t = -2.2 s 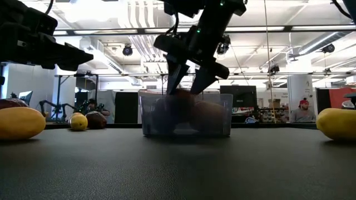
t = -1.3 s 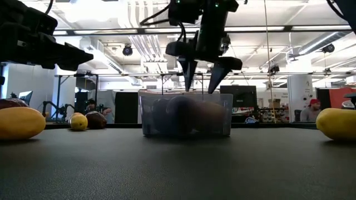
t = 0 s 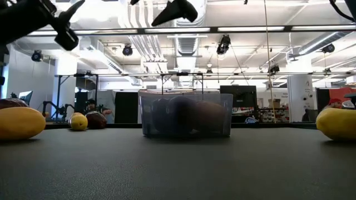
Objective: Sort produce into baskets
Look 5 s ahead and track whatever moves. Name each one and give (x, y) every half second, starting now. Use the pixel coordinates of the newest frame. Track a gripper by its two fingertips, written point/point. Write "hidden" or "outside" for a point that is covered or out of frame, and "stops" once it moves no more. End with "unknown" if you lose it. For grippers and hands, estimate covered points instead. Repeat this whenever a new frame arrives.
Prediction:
red apple: (9, 116) (9, 116) (9, 116) (9, 116) (8, 116) (3, 116) (0, 116) hidden hidden hidden (22, 117)
yellow mango: (17, 123) (17, 123) (17, 123) (17, 123) (17, 123) (17, 123) (18, 123) (19, 123) (21, 123) (29, 123) (61, 123)
left gripper: (75, 0)/(85, 1) (70, 0)/(81, 17) (53, 74)/(61, 72) (37, 92)/(36, 86) (21, 101)/(7, 96) (14, 120)/(5, 113) (5, 123)/(1, 115) (3, 124)/(1, 115) (1, 125)/(0, 114) (5, 126)/(0, 115) (34, 125)/(13, 118)
right gripper: (132, 4)/(152, 26) (135, 0)/(153, 18) (145, 3)/(159, 19) (165, 14)/(173, 24) (190, 29)/(192, 34) (209, 39)/(210, 44) (215, 35)/(218, 38) (216, 41)/(219, 44) (217, 47)/(220, 50) (217, 52)/(221, 54) (218, 50)/(221, 53)

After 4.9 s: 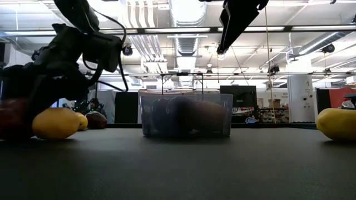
clear plastic bin: (186, 114) (186, 114) (186, 114) (188, 115) (189, 115) (190, 115) (192, 114) stops
dark purple fruit: (182, 114) (182, 114) (182, 114) (185, 114) (187, 114) (189, 114) (192, 114) stops
red apple: (11, 119) (66, 110) (151, 64) (164, 91) (164, 93) (164, 95) stops
dark reddish-brown fruit: (95, 120) (95, 120) (95, 120) (95, 120) (95, 120) (95, 120) (95, 120) (95, 120) (95, 120) (95, 120) (100, 110)
yellow mango: (56, 123) (81, 123) stops
left gripper: (23, 128)/(1, 121) (77, 113)/(60, 107) (158, 61)/(144, 72) (165, 91)/(151, 94) (148, 85)/(135, 89) (131, 79)/(118, 83) (118, 83)/(103, 86) (107, 102)/(90, 103) (102, 116)/(85, 116) (102, 125)/(87, 123) (106, 114)/(93, 112)
right gripper: (217, 52)/(221, 54) (220, 43)/(224, 46) (225, 17)/(230, 29) (224, 12)/(232, 29) (201, 39)/(213, 52) (178, 65)/(194, 74) (167, 69)/(185, 76) (178, 25)/(194, 40) (192, 1)/(206, 22) (198, 0)/(212, 21) (199, 0)/(213, 21)

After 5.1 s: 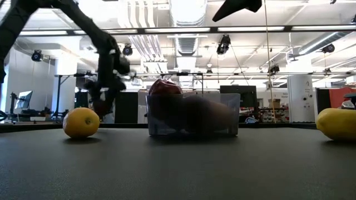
dark reddish-brown fruit: (101, 107) (155, 58) (198, 52) (213, 83) (220, 77) (220, 79) (221, 86) (224, 91) stops
left gripper: (107, 111)/(95, 109) (159, 54)/(149, 64) (205, 46)/(192, 60) (222, 79)/(205, 91) (231, 74)/(214, 88) (231, 74)/(214, 89) (222, 76)/(209, 93) (186, 67)/(181, 75) (124, 67)/(133, 63) (65, 101)/(96, 108) (60, 131)/(93, 123)
right gripper: (199, 0)/(213, 21) (224, 1)/(238, 18) (235, 0)/(246, 11) (250, 0)/(263, 14) (250, 1)/(261, 13) (249, 5)/(258, 17) (246, 10)/(256, 21) (245, 10)/(257, 21) (244, 7)/(256, 20) (239, 0)/(251, 16) (239, 0)/(251, 16)

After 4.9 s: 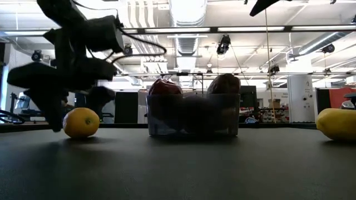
yellow mango: (81, 123) (89, 113) (30, 42) hidden (1, 124) (1, 125) (1, 125) (1, 125) (1, 94) (1, 47) (1, 13)
left gripper: (57, 132)/(92, 124) (75, 125)/(95, 115) (12, 47)/(56, 52) outside outside outside outside (0, 125)/(19, 124) (0, 95)/(16, 94) (0, 50)/(12, 49) (0, 17)/(8, 16)
right gripper: (239, 0)/(251, 16) (238, 0)/(249, 16) (220, 0)/(231, 11) outside outside outside outside outside outside outside outside

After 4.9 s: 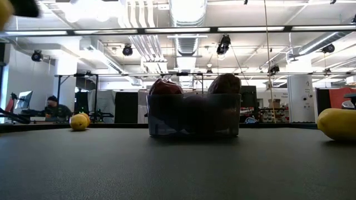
left gripper: (0, 17)/(8, 16) outside outside outside outside outside outside (69, 114)/(86, 112) (68, 120)/(87, 117) (67, 126)/(88, 122) (68, 130)/(89, 126)

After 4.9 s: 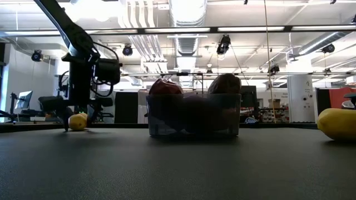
left gripper: (67, 132)/(88, 127) (72, 123)/(91, 121) outside outside outside outside outside (76, 45)/(92, 42) (73, 77)/(94, 75) (70, 107)/(94, 108) (69, 117)/(93, 119)

